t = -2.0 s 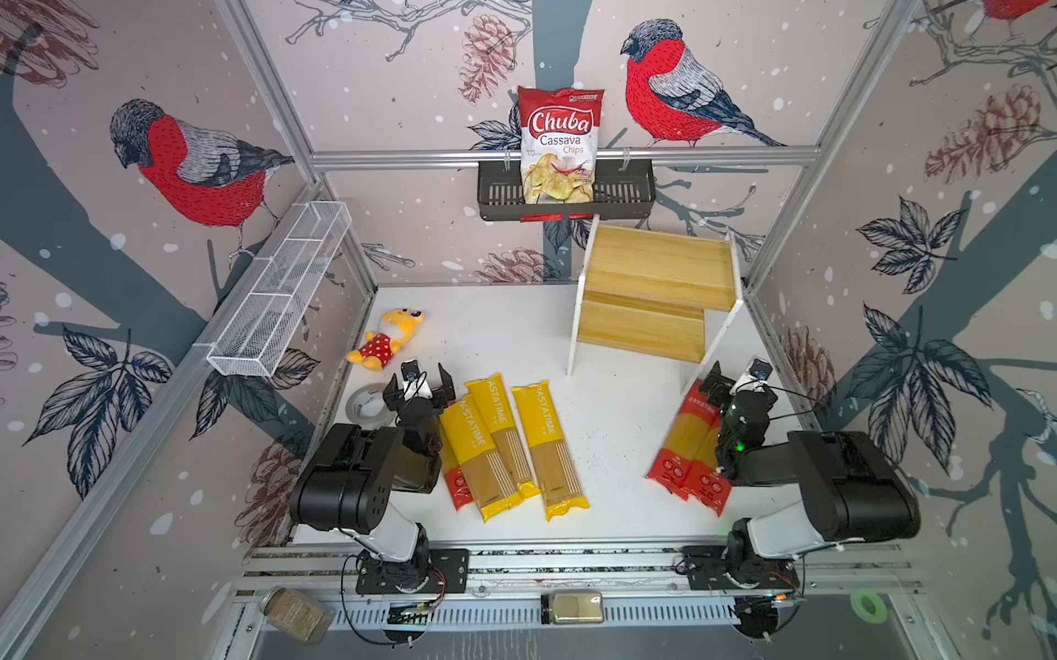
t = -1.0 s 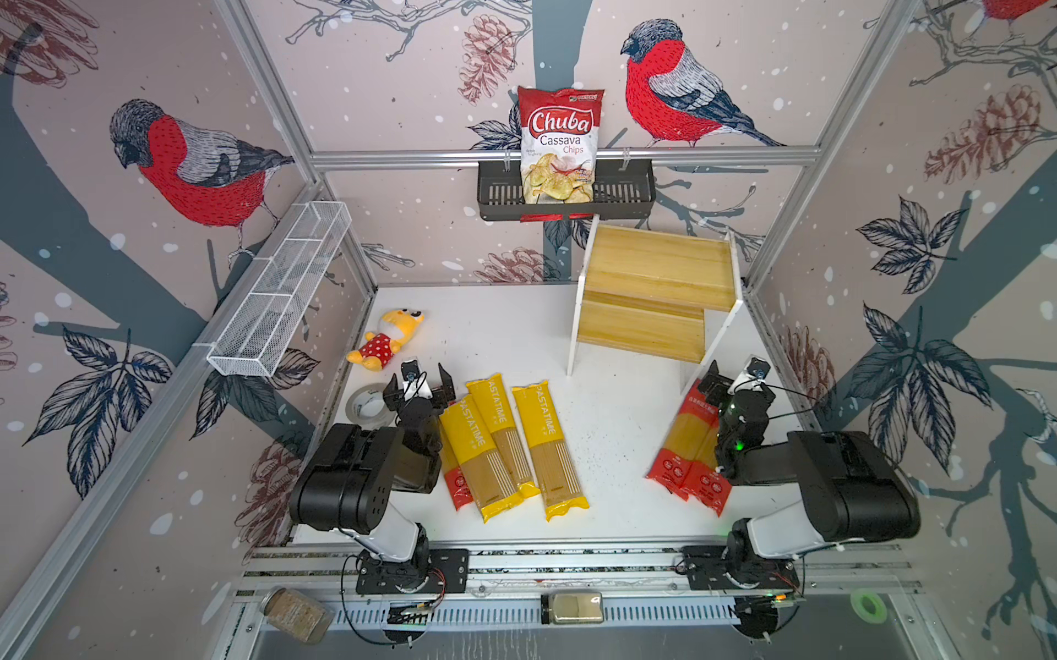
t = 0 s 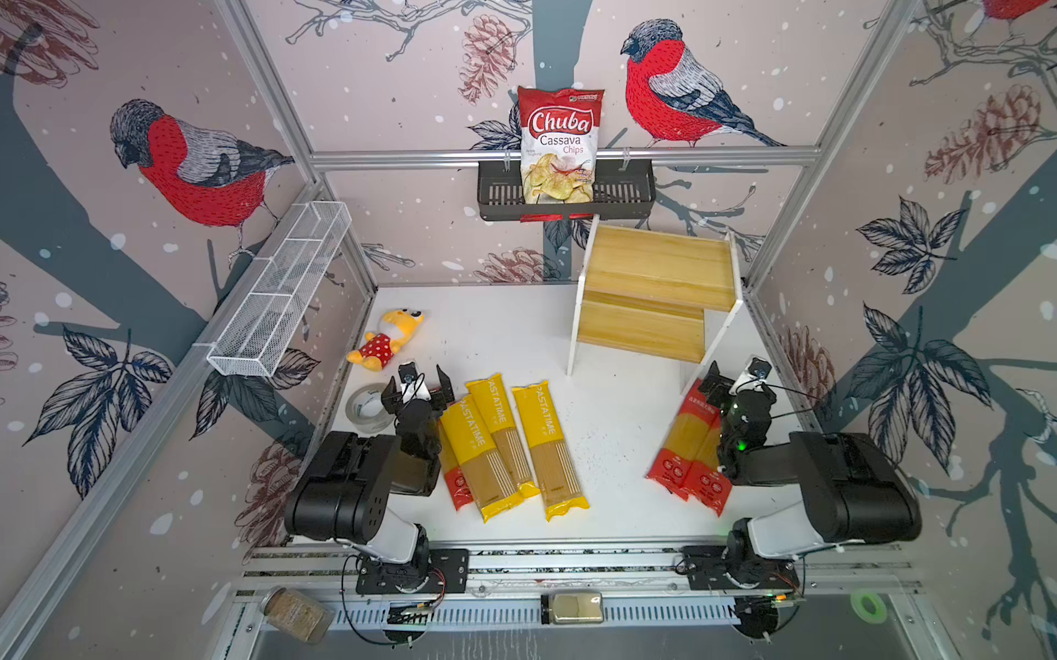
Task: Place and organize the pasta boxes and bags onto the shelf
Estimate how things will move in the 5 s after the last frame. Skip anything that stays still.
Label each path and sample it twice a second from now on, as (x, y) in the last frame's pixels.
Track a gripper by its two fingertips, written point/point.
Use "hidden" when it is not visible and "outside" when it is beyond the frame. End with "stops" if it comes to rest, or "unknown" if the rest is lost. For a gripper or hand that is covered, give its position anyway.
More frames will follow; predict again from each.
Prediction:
yellow spaghetti bag: (550, 449) (550, 449) (550, 449) (550, 449) (550, 449) (550, 449) (550, 449) (547, 449) (545, 447) (549, 439) (551, 416)
robot's left gripper: (396, 377)/(437, 367) (389, 363)/(432, 345) (421, 357)/(449, 344) (517, 411)/(541, 408) (528, 435)/(544, 432) (531, 442)/(544, 439) (531, 443)/(539, 442) (531, 442)/(536, 441) (523, 436)/(529, 434) (503, 406)/(515, 402) (509, 389)/(525, 386)
robot's right gripper: (713, 364)/(754, 378) (716, 334)/(759, 352) (675, 388)/(701, 404) (587, 450)/(604, 452) (568, 448)/(583, 450) (561, 449)/(575, 453) (550, 451)/(563, 455) (547, 452)/(557, 455) (548, 452)/(552, 453) (550, 448)/(552, 448) (558, 418)/(561, 418)

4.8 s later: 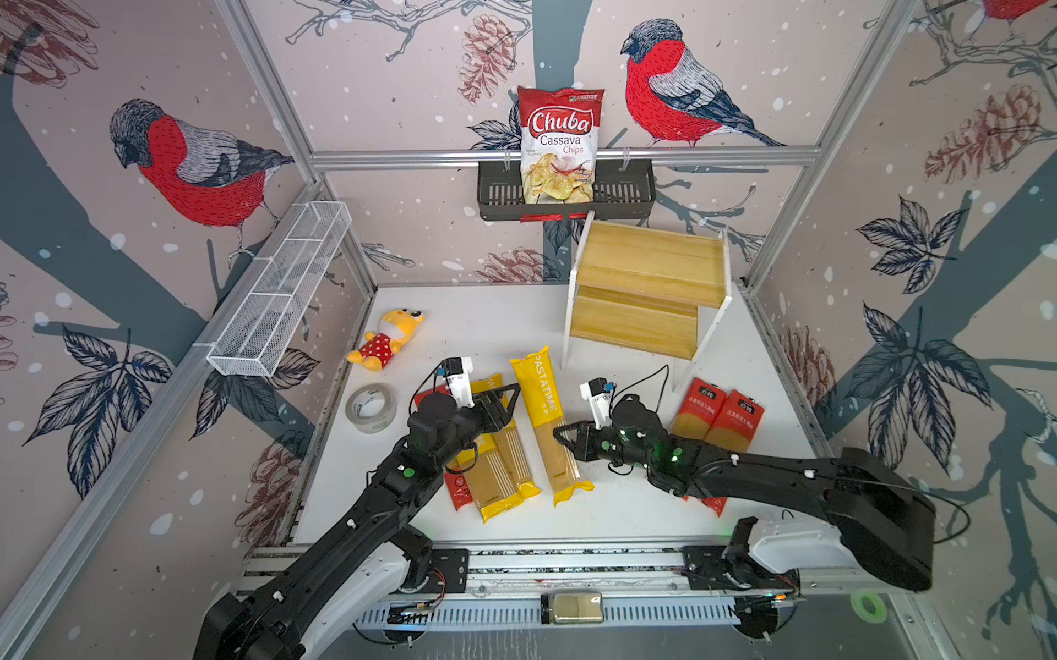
yellow spaghetti bag: (550, 424) (552, 405) (554, 387) (557, 374) (569, 348) (579, 337) (593, 310) (623, 272) (617, 268) stops
robot's left gripper: (502, 390)/(518, 386) (528, 385)/(543, 384) (549, 365)/(553, 366) (557, 352)/(559, 353) (570, 328)/(571, 328) (578, 319)/(579, 319) (580, 299)/(585, 301) (557, 338)/(564, 339) (554, 354)/(563, 357) (561, 356)/(571, 358) (562, 355)/(572, 358)
robot's right gripper: (554, 432)/(556, 432) (560, 408)/(562, 407) (561, 401)/(562, 401) (565, 398)/(570, 395) (577, 411)/(582, 406) (582, 401)/(584, 399) (595, 372)/(596, 371) (608, 314)/(609, 316) (601, 291)/(602, 295) (606, 289)/(609, 301) (594, 308)/(599, 322)

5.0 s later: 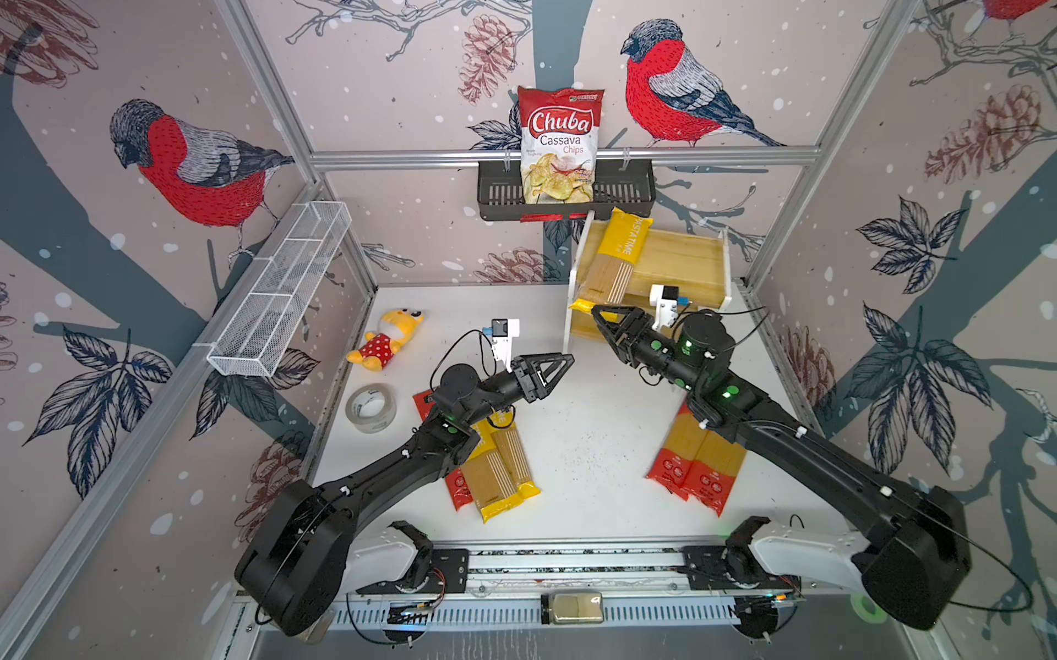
robot's left gripper: (562, 355)/(572, 358) (561, 356)/(571, 359) (560, 359)/(570, 362) (560, 359)/(571, 362) (560, 363)/(571, 365) (560, 364)/(573, 368) (559, 366)/(574, 370) (555, 372)/(570, 378) (522, 380)/(542, 380) (469, 419)/(494, 408) (451, 443)/(476, 427)
robot's right gripper: (594, 308)/(599, 322) (598, 299)/(600, 304) (606, 296)/(608, 299) (601, 292)/(603, 296) (612, 298)/(617, 309) (603, 292)/(604, 293) (597, 295)/(605, 303) (576, 323)/(591, 329) (553, 368)/(573, 367) (502, 436)/(523, 430) (482, 449)/(499, 444)

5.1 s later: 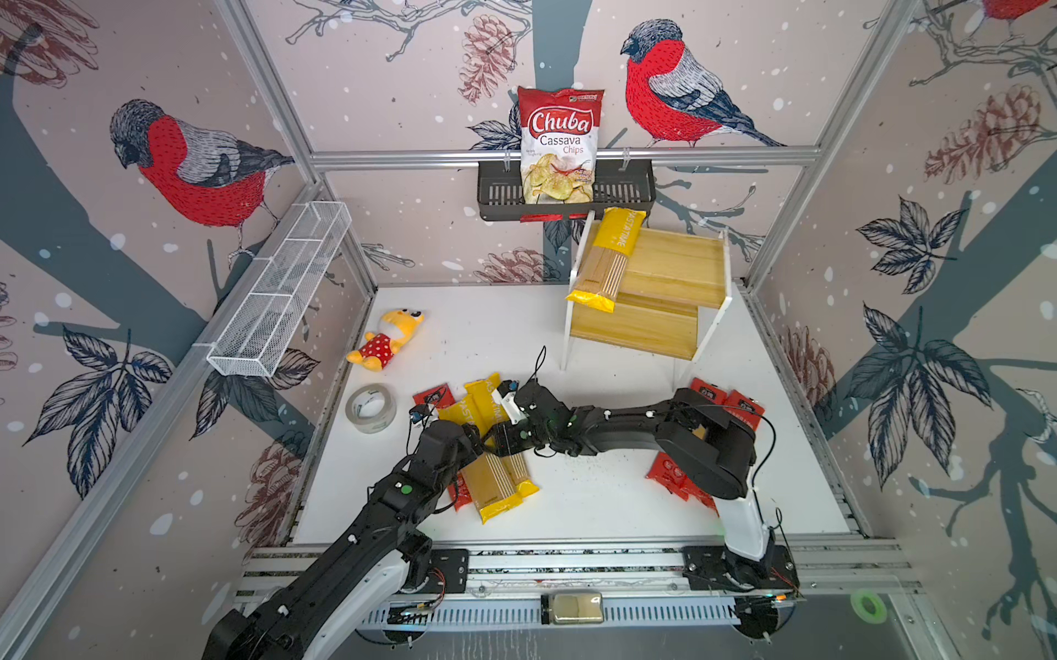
yellow spaghetti bag: (477, 459) (474, 460) (489, 454) (508, 439) (527, 413) (539, 389) (543, 381) (550, 378) (561, 355) (571, 337) (579, 335)
robot's left gripper: (452, 444)/(476, 428) (455, 441)/(476, 427) (458, 411)/(480, 400) (475, 388)/(498, 384) (490, 378)/(511, 380) (513, 372)/(527, 378) (537, 359)/(543, 367) (550, 360)/(552, 364) (562, 339)/(563, 343) (572, 312)/(573, 313) (579, 315)/(581, 316)
robot's right gripper: (479, 447)/(494, 442) (477, 448)/(485, 445) (491, 446)/(493, 446) (517, 435)/(519, 434) (533, 401)/(534, 400) (550, 378)/(551, 377) (553, 379)/(554, 378) (561, 377)/(562, 376) (574, 382)/(580, 373) (584, 407)/(590, 396) (586, 399)/(590, 390)

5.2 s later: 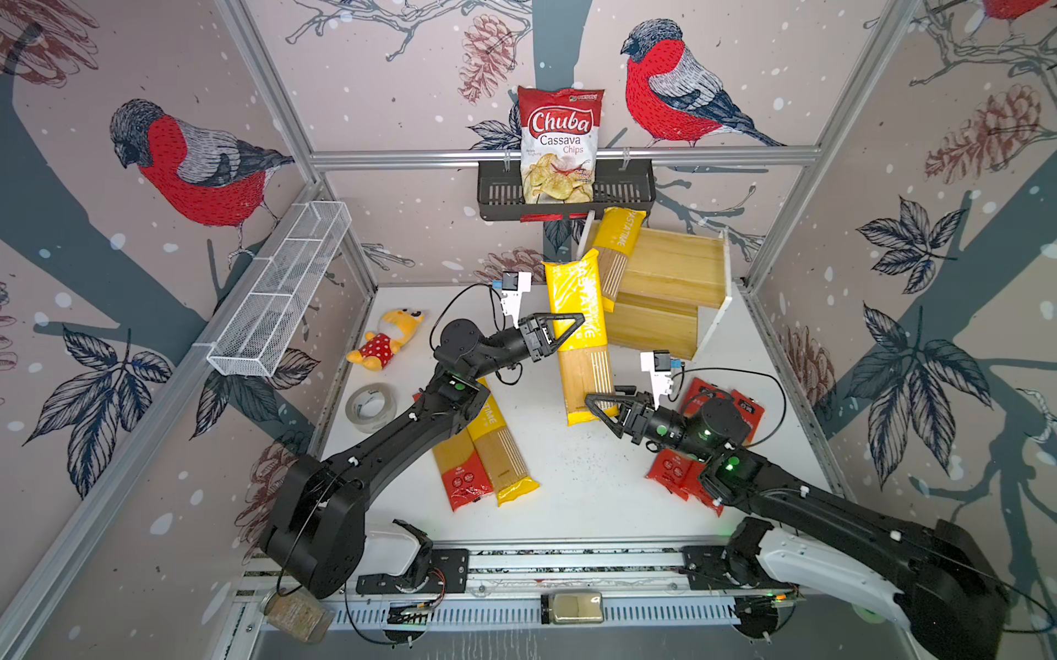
yellow spaghetti bag: (581, 337) (591, 322) (600, 308) (612, 294) (631, 277) (647, 265) (651, 267) (655, 264) stops
robot's left gripper: (581, 316)/(583, 316) (583, 318)/(585, 319) (583, 317)/(585, 318) (564, 317)/(570, 321) (548, 331)/(558, 330) (555, 334)/(564, 333) (561, 345)/(571, 345) (575, 356)/(587, 358) stops
robot's right gripper: (587, 398)/(591, 389) (587, 393)/(588, 387) (590, 390)/(591, 387) (613, 334)/(615, 333) (654, 276)/(655, 282) (640, 285)/(641, 295) (634, 306)/(636, 323) (634, 305)/(638, 320) (647, 296)/(649, 312) (648, 289)/(649, 303) (645, 296)/(646, 302)

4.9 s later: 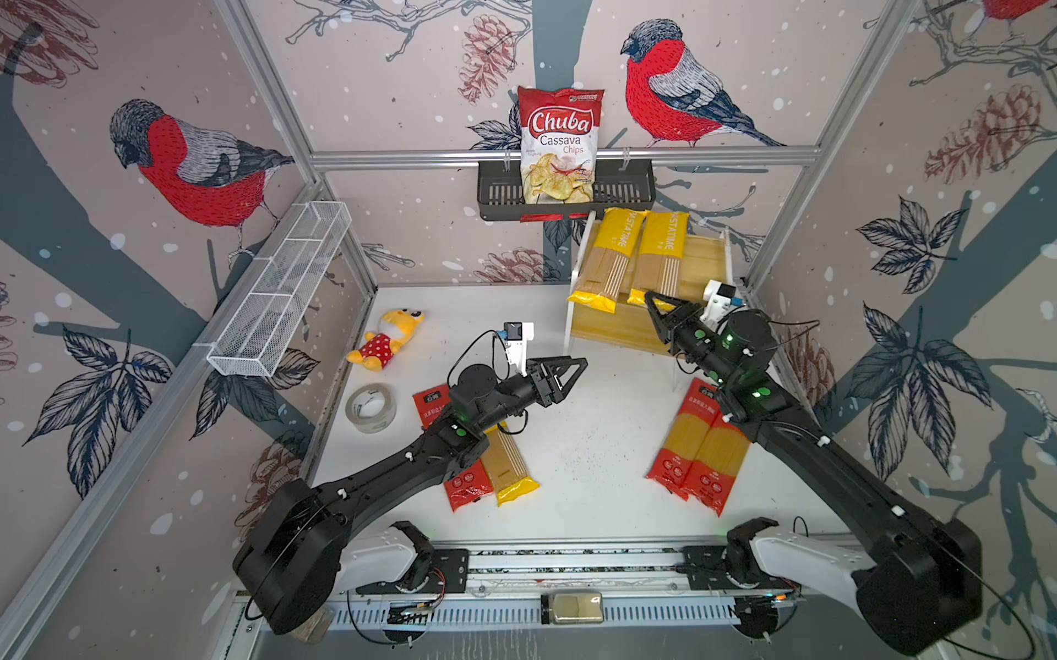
yellow spaghetti bag: (494, 439) (494, 439) (494, 439) (494, 439) (494, 439) (494, 439) (494, 439) (494, 439) (494, 437) (511, 441) (528, 447)
robot's left gripper: (572, 358)/(585, 361) (572, 359)/(586, 362) (571, 359)/(585, 362) (569, 360)/(584, 363) (568, 361)/(583, 364) (524, 379)/(547, 379) (481, 431)/(506, 424) (477, 439)/(502, 431) (480, 437)/(504, 430) (484, 438)/(508, 431) (493, 439)/(516, 432)
robot's right gripper: (647, 295)/(647, 300) (632, 299)/(633, 304) (634, 300)/(635, 305) (633, 301)/(634, 306) (636, 309)/(641, 323) (584, 391)/(597, 399) (529, 448)/(550, 446) (502, 453)/(522, 449) (508, 451)/(513, 450) (532, 453)/(534, 453) (551, 451)/(560, 450)

